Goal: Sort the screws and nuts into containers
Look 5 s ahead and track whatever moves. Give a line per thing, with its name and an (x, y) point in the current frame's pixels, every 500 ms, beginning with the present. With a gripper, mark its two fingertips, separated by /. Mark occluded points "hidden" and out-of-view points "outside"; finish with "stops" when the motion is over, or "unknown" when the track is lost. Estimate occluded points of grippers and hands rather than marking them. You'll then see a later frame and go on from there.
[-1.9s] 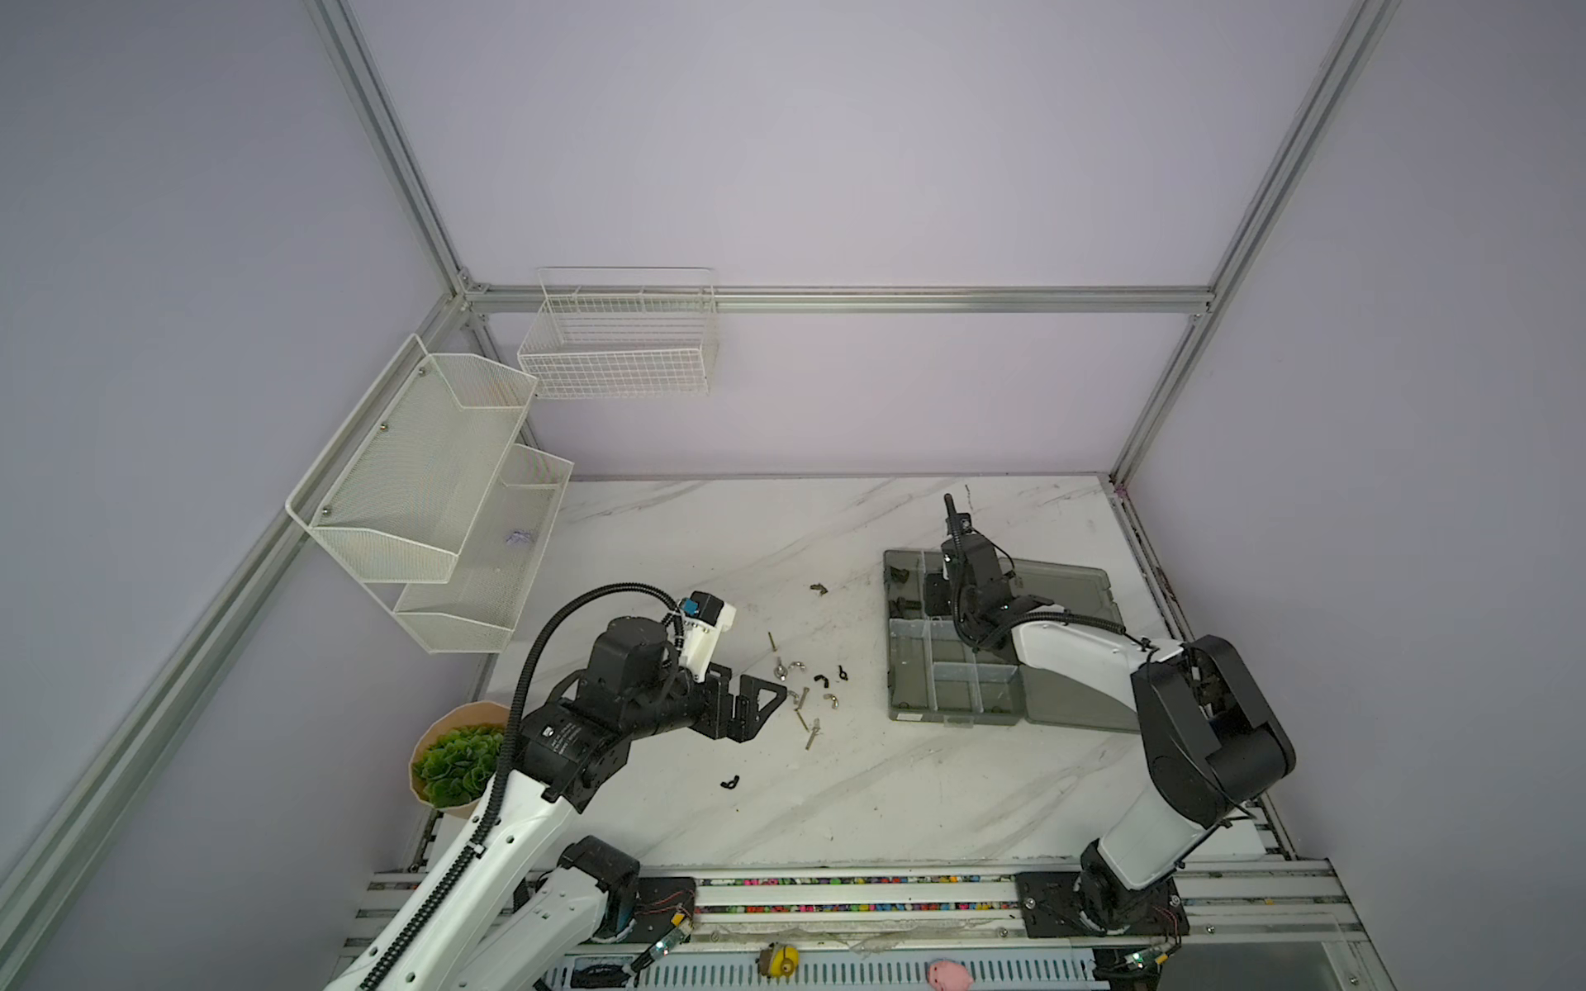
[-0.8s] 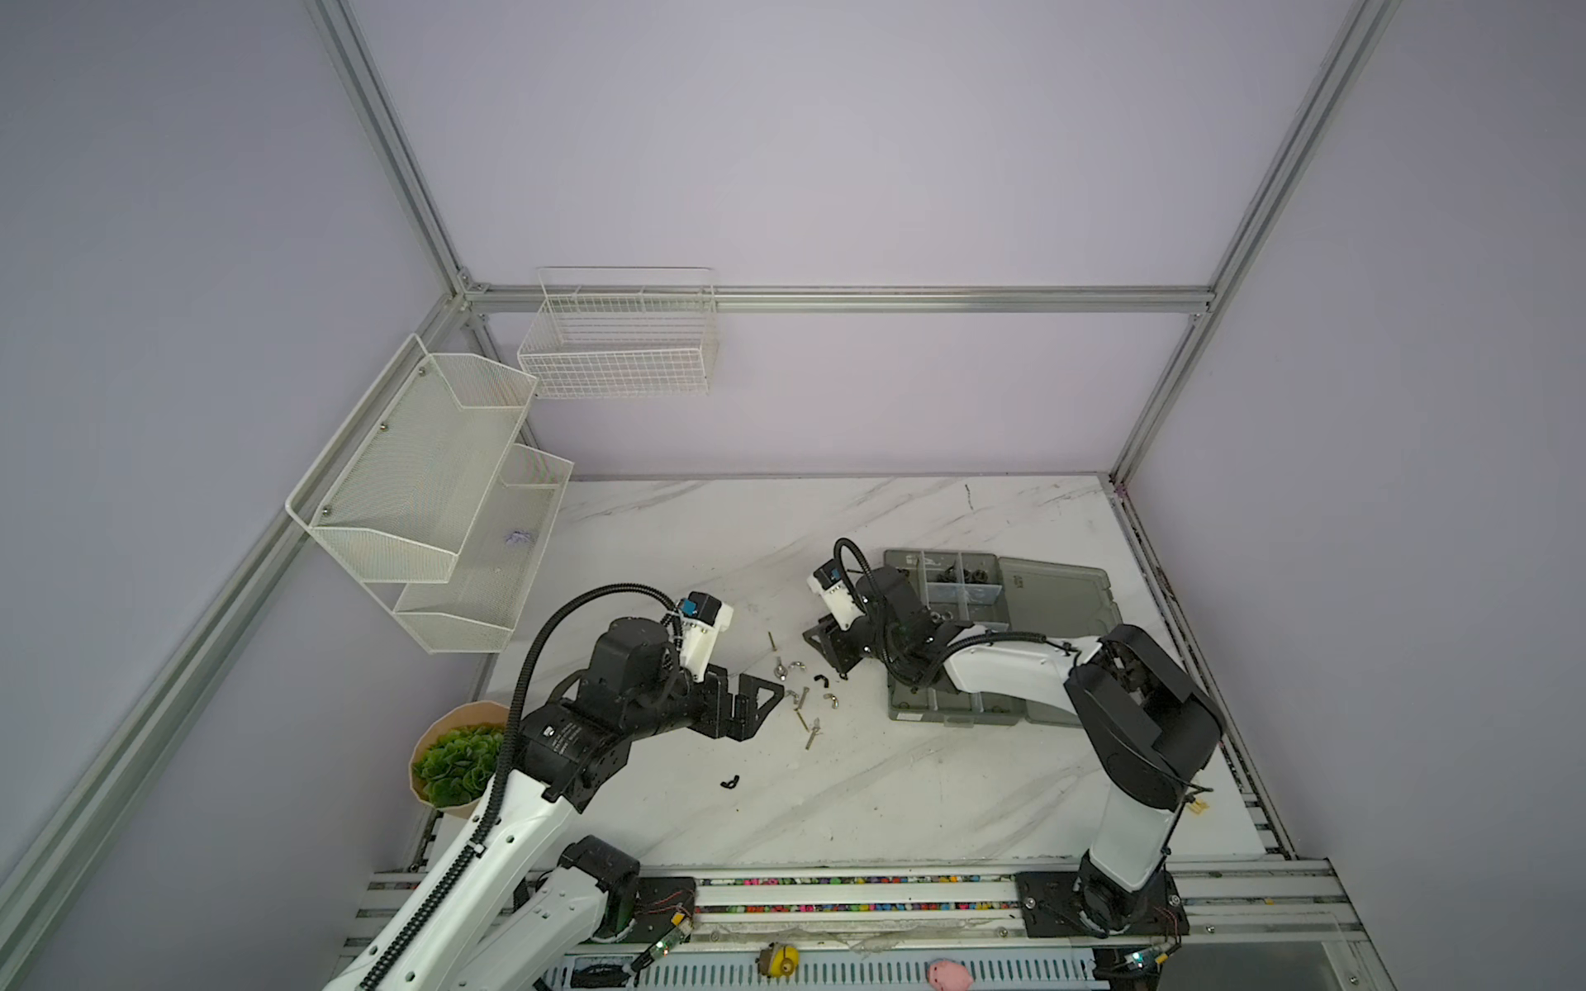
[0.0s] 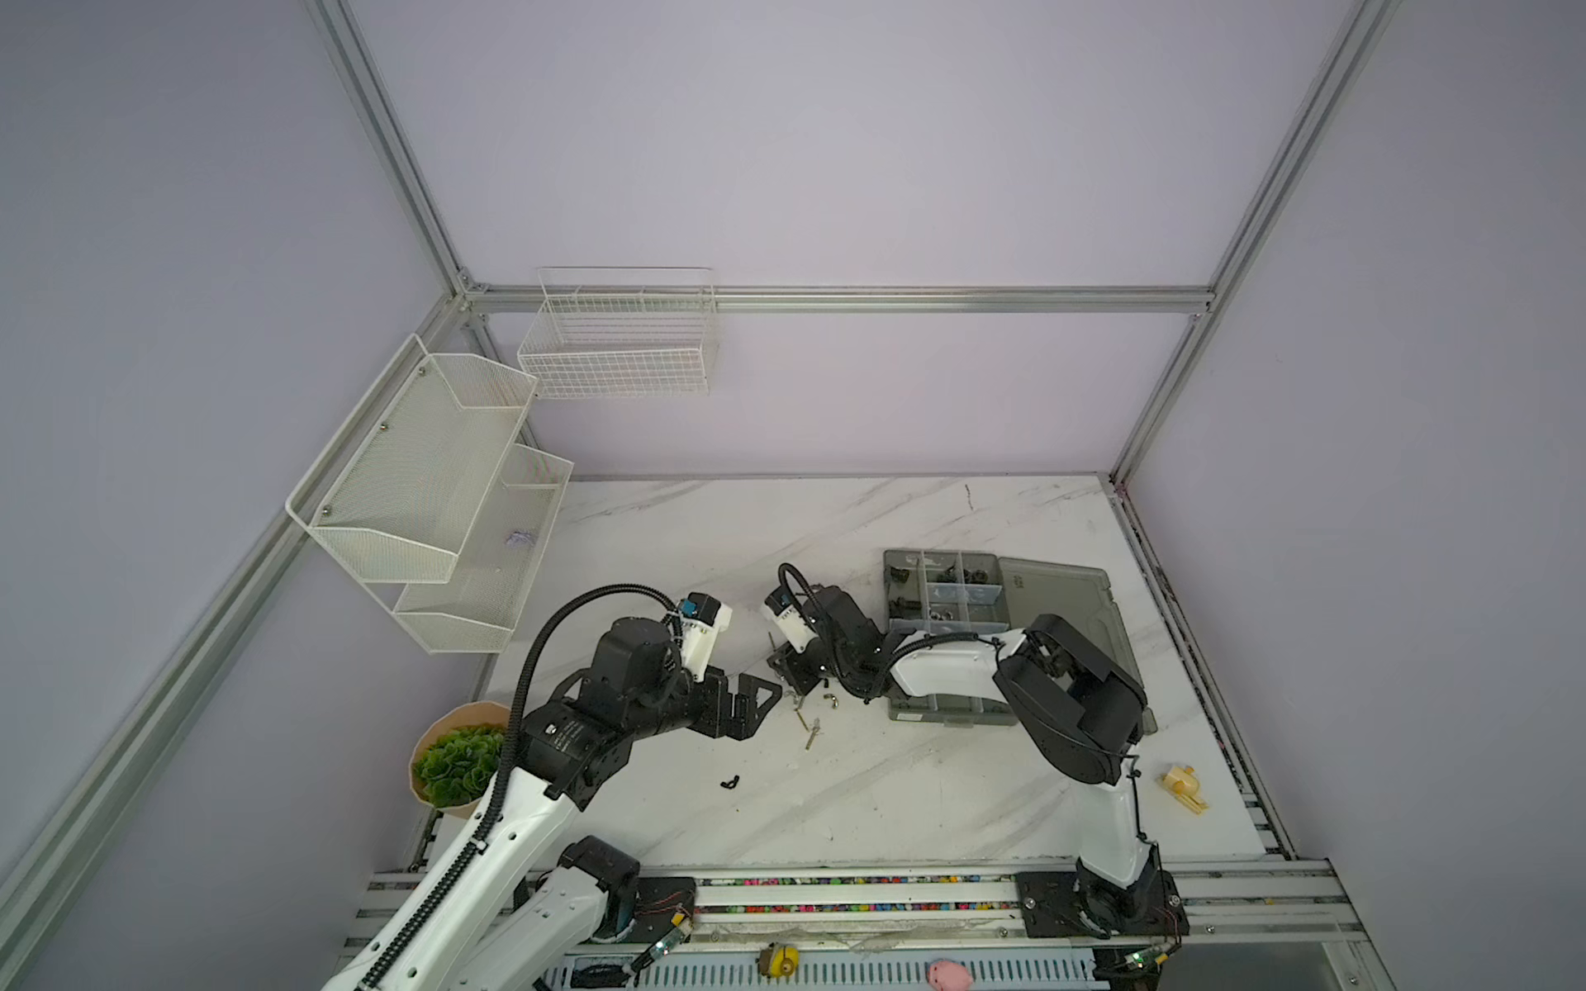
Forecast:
robot's right gripper: (769, 662)/(776, 656) (772, 664)/(778, 659) (774, 661)/(776, 660) (774, 669)/(775, 667) (810, 622)/(812, 621) (925, 580)/(927, 580) (943, 579)/(946, 579) (920, 573)/(936, 573) (809, 621)/(817, 615) (805, 648)/(817, 639) (803, 656)/(816, 644)

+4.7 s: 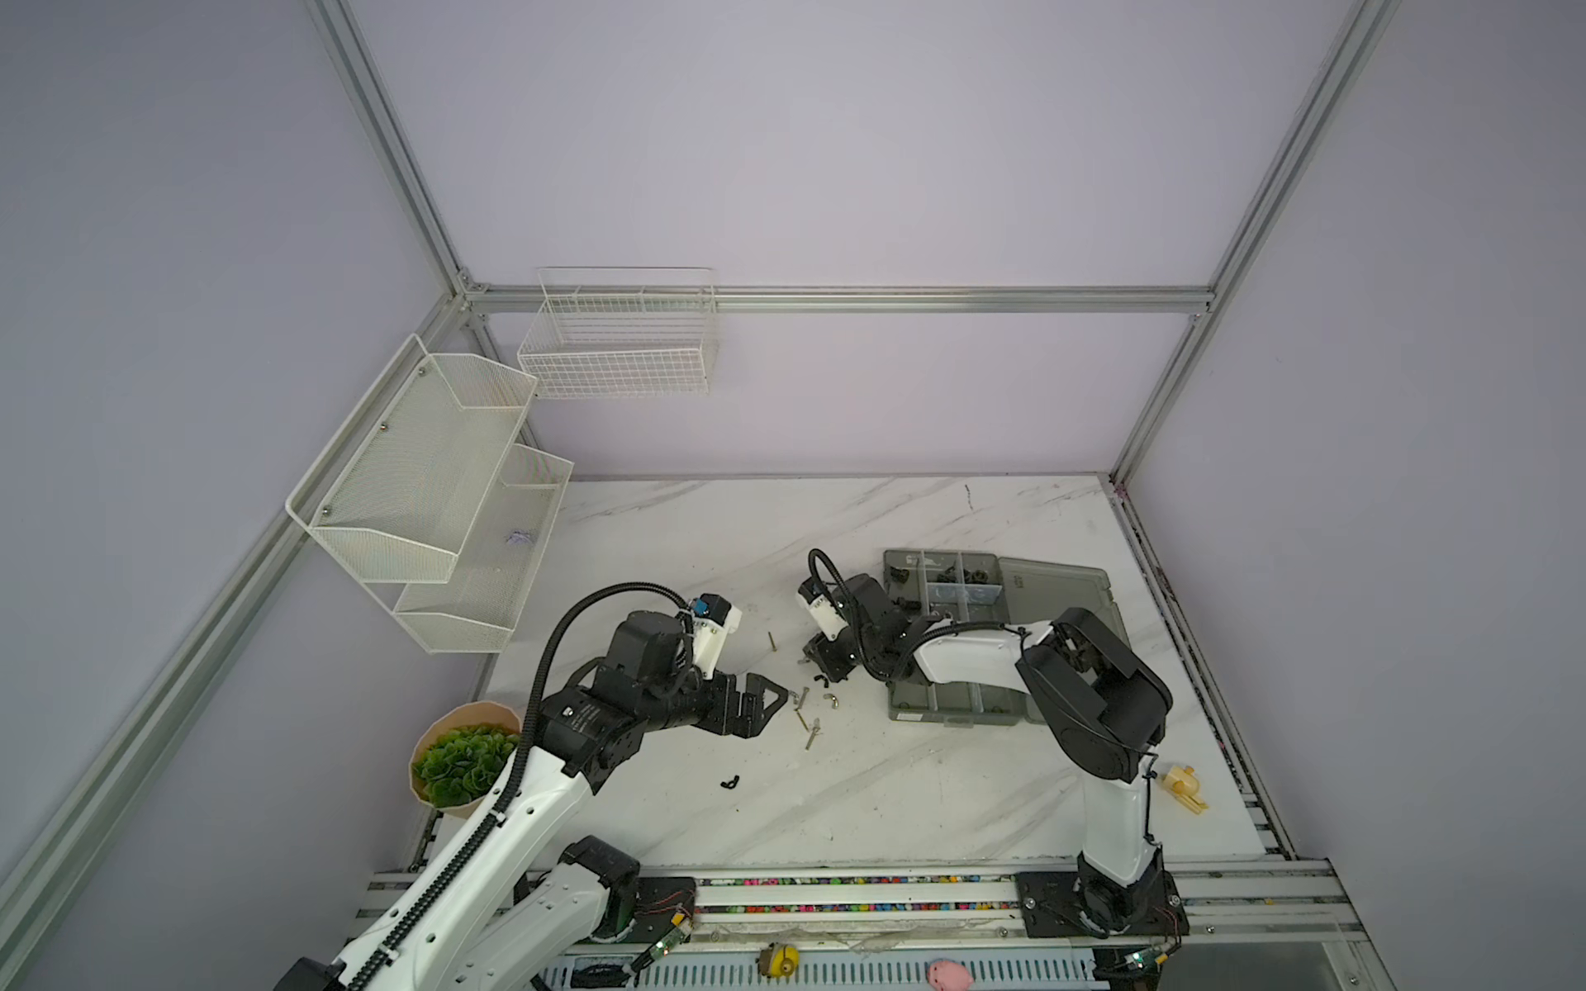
robot's right gripper: (804, 653)/(817, 642) (801, 657)/(814, 645) (794, 661)/(806, 649) (801, 652)/(802, 650) (812, 642)/(812, 642) (854, 595)/(854, 595) (970, 572)/(970, 572) (988, 578)/(988, 578) (973, 599)/(980, 601) (979, 580)/(992, 583) (828, 637)/(840, 631)

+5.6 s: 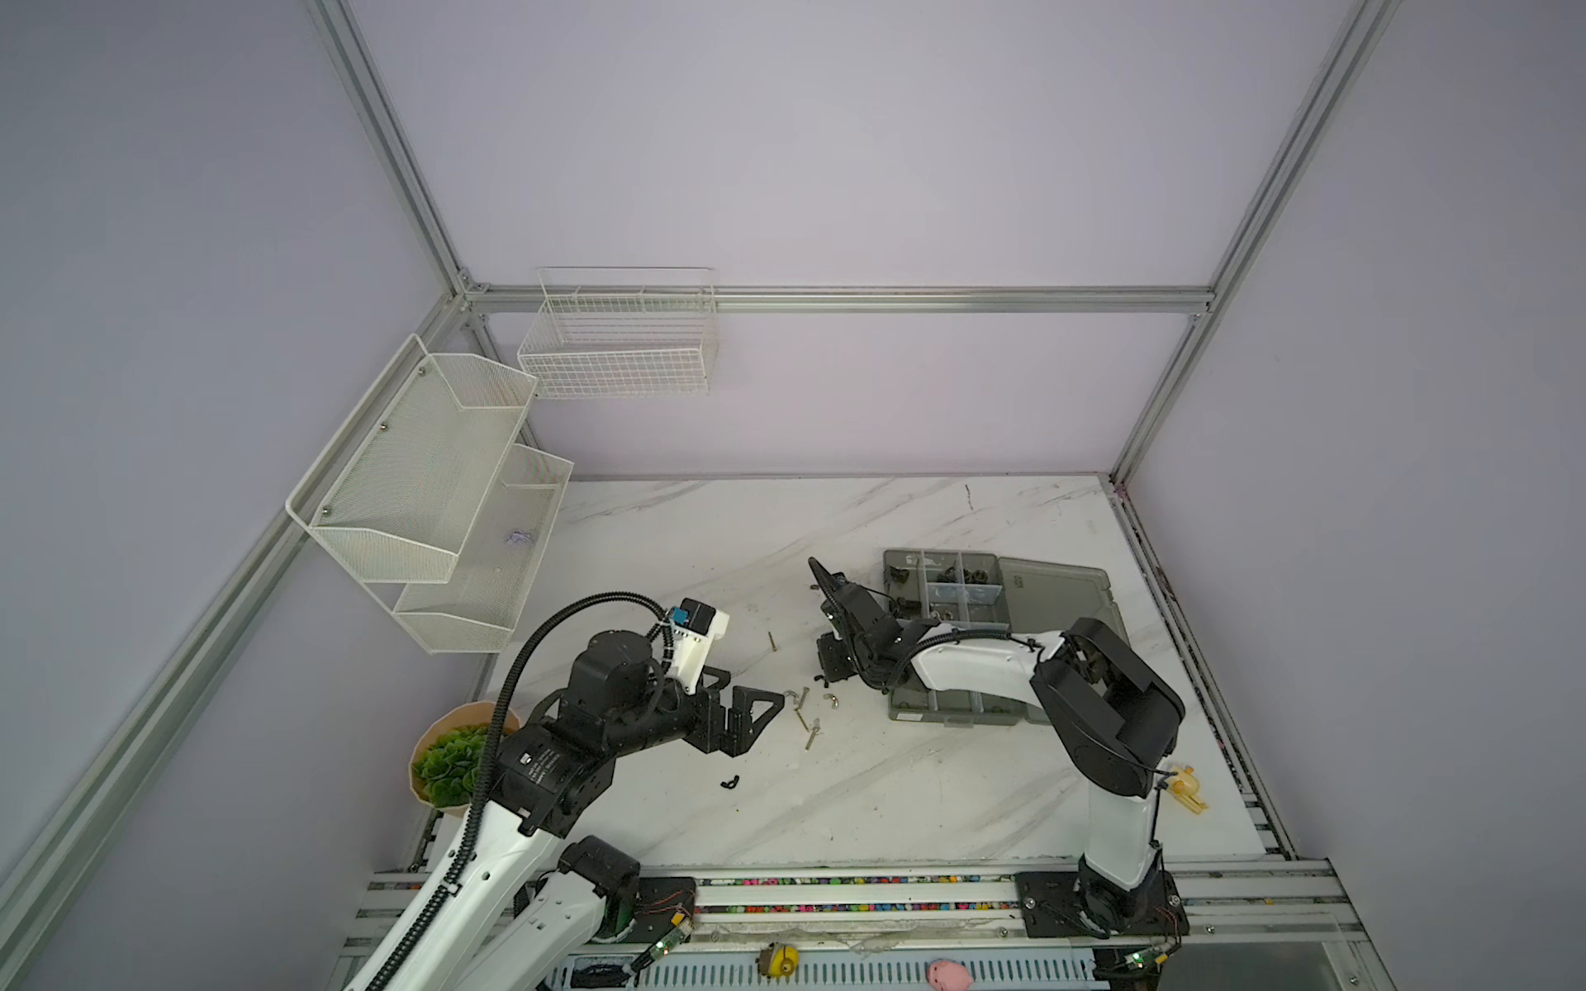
robot's right gripper: (824, 650)/(838, 646) (825, 659)/(841, 654) (827, 661)/(839, 657) (812, 648)/(819, 646) (818, 632)/(824, 630) (820, 633)/(833, 628) (811, 651)/(824, 645) (808, 644)/(811, 642) (862, 588)/(865, 588) (987, 593)/(989, 593) (976, 595)/(986, 596)

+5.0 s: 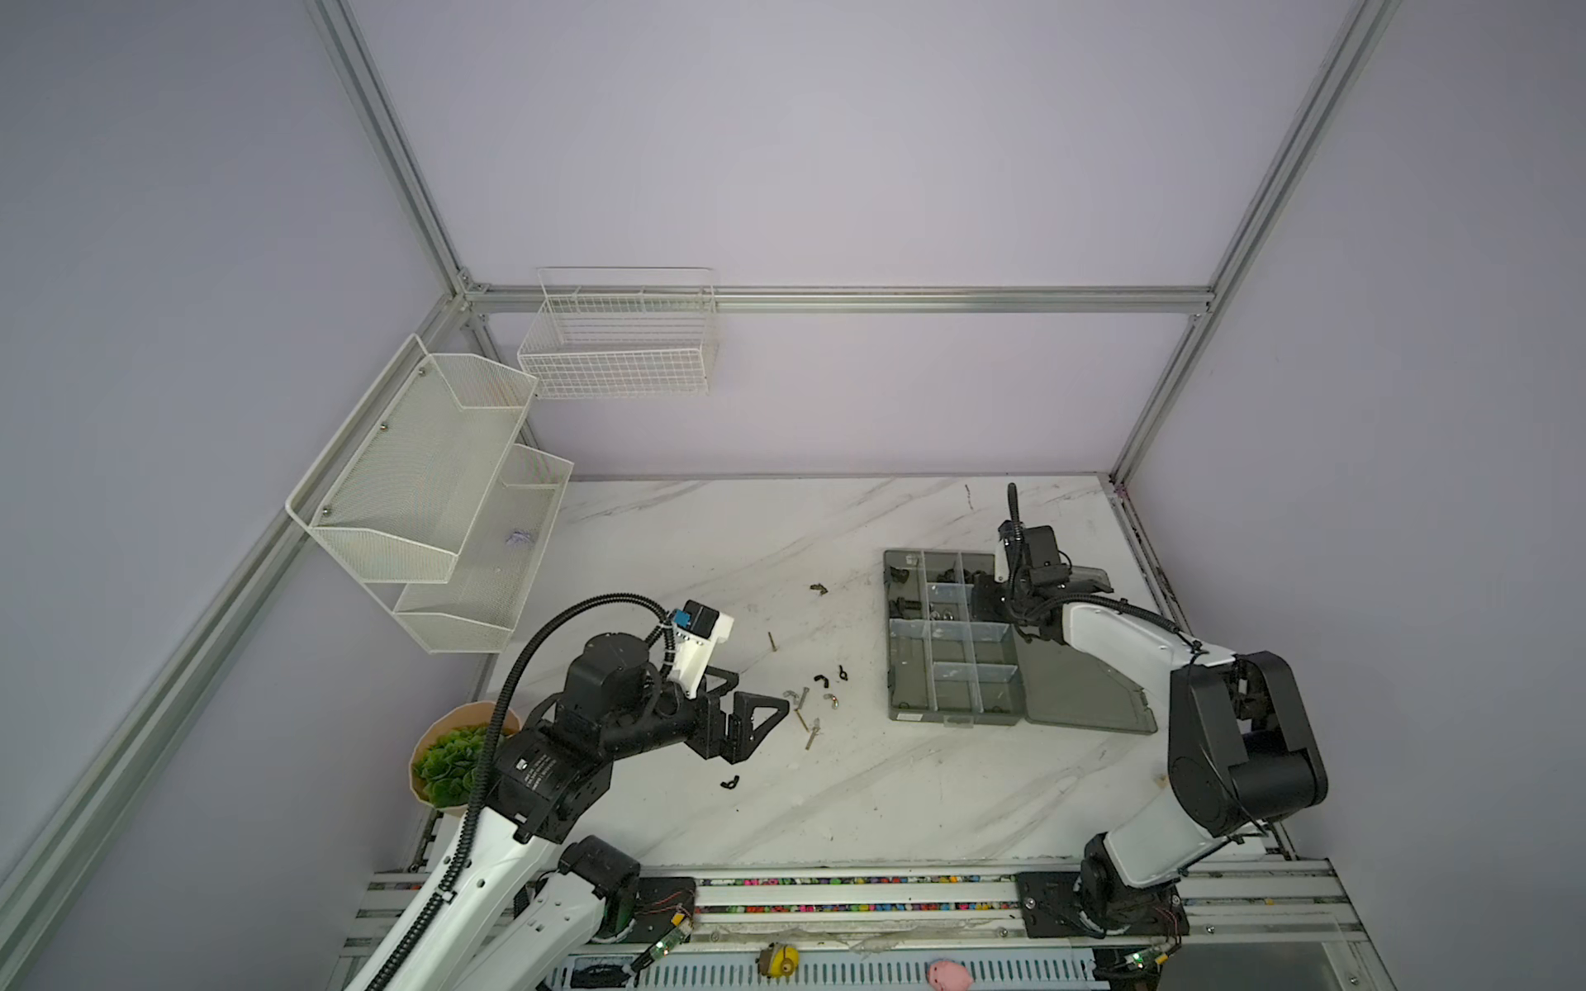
robot's right gripper: (977, 596)/(988, 598) (817, 644)/(828, 638) (785, 687)/(793, 681) (787, 696)/(795, 690) (788, 691)/(789, 690) (791, 652)/(792, 651) (902, 591)/(903, 591) (985, 606)/(985, 606) (983, 599)/(994, 600) (854, 663)/(866, 658) (831, 707)/(840, 702)

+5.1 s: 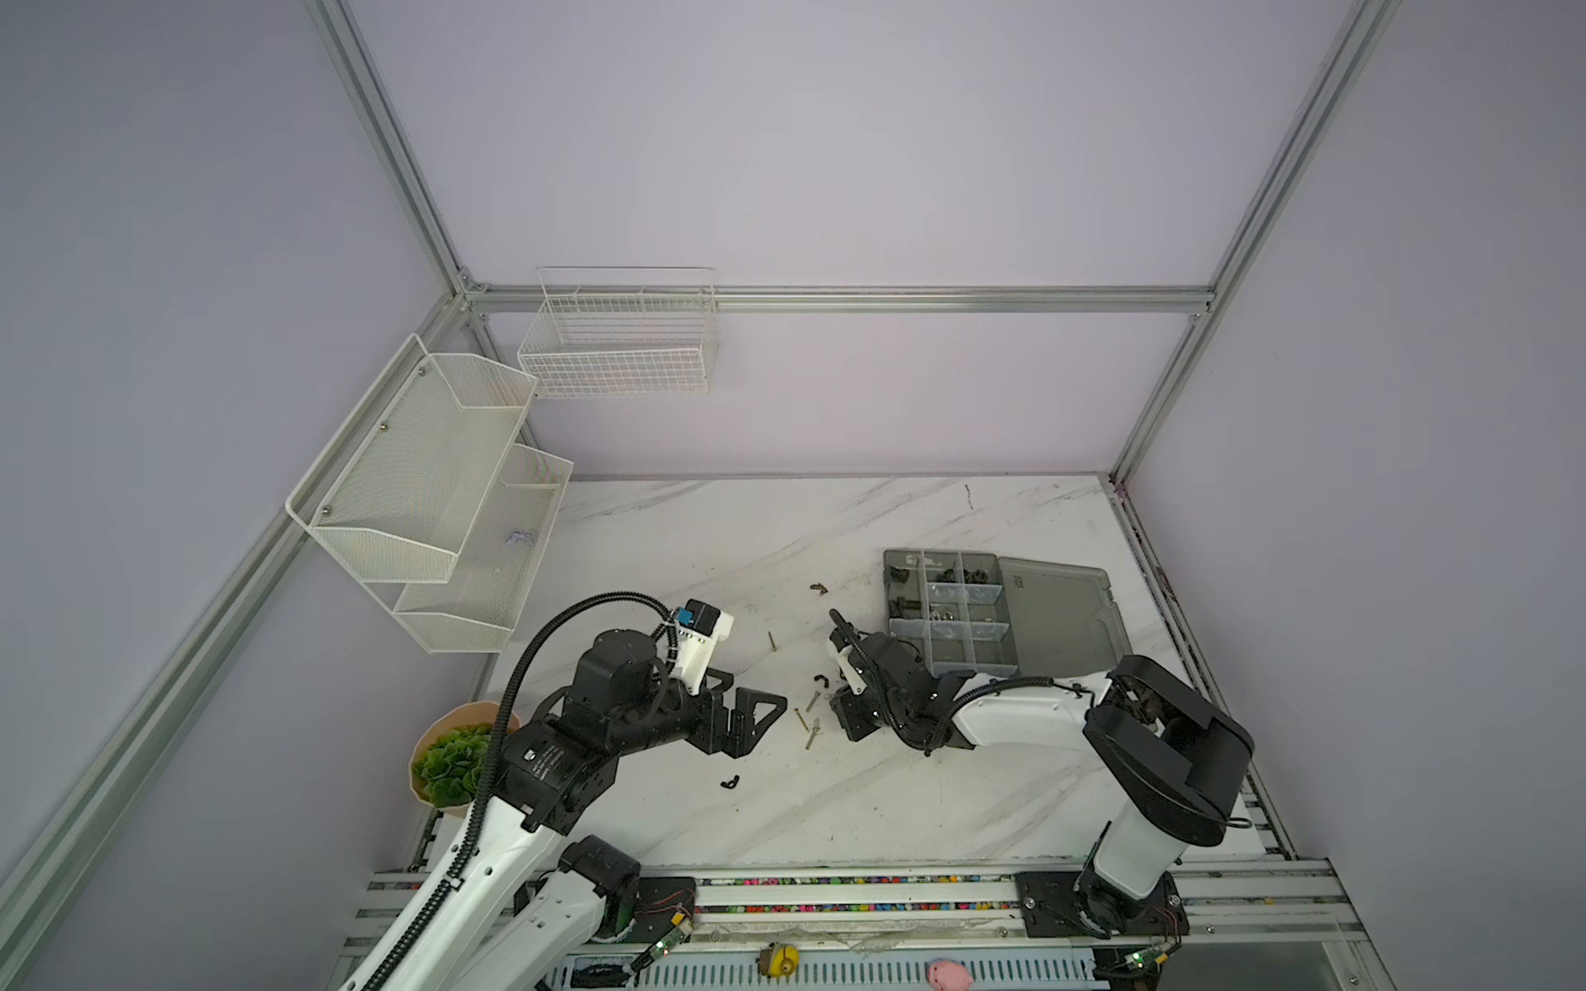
robot's right gripper: (832, 705)/(841, 700) (829, 700)/(836, 697) (837, 689)/(838, 689) (974, 593)/(974, 593) (986, 608)/(987, 608) (969, 586)/(981, 587) (849, 665)/(860, 661) (838, 674)/(847, 672) (846, 679)/(850, 677) (844, 655)/(844, 655) (952, 617)/(952, 617)

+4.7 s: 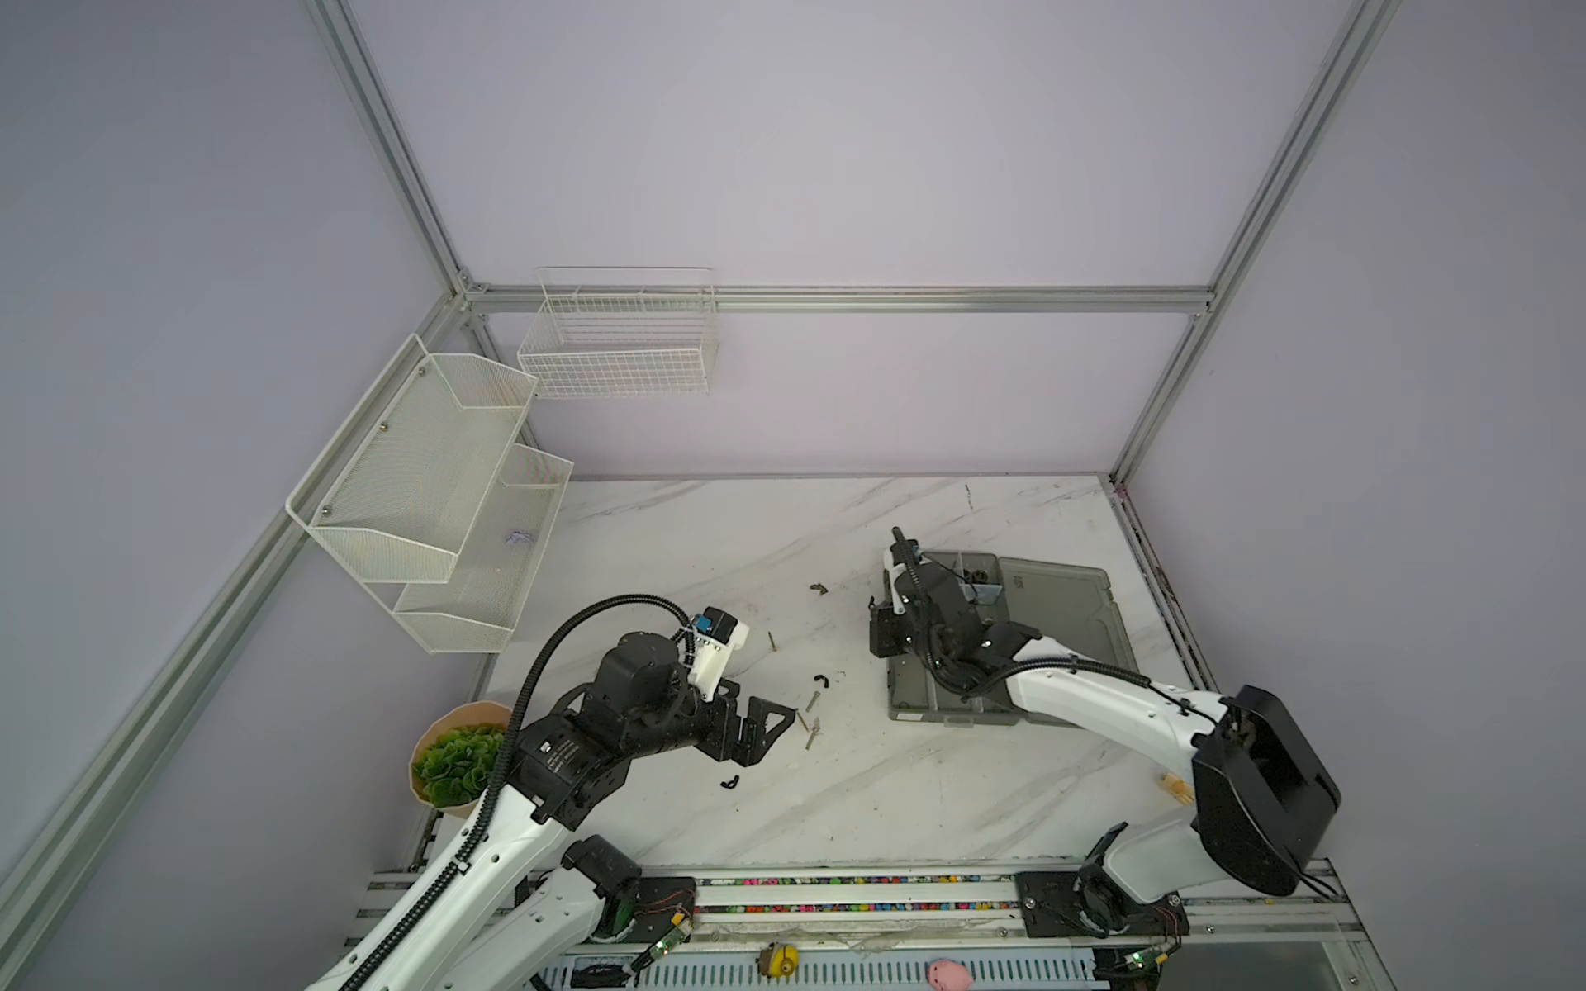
robot's right gripper: (876, 613)/(876, 613) (946, 634)/(947, 634) (945, 639)/(953, 639) (885, 632)/(899, 628) (819, 688)/(830, 683) (818, 684)/(828, 679) (824, 670)/(824, 670) (915, 600)/(915, 600) (811, 659)/(827, 651) stops

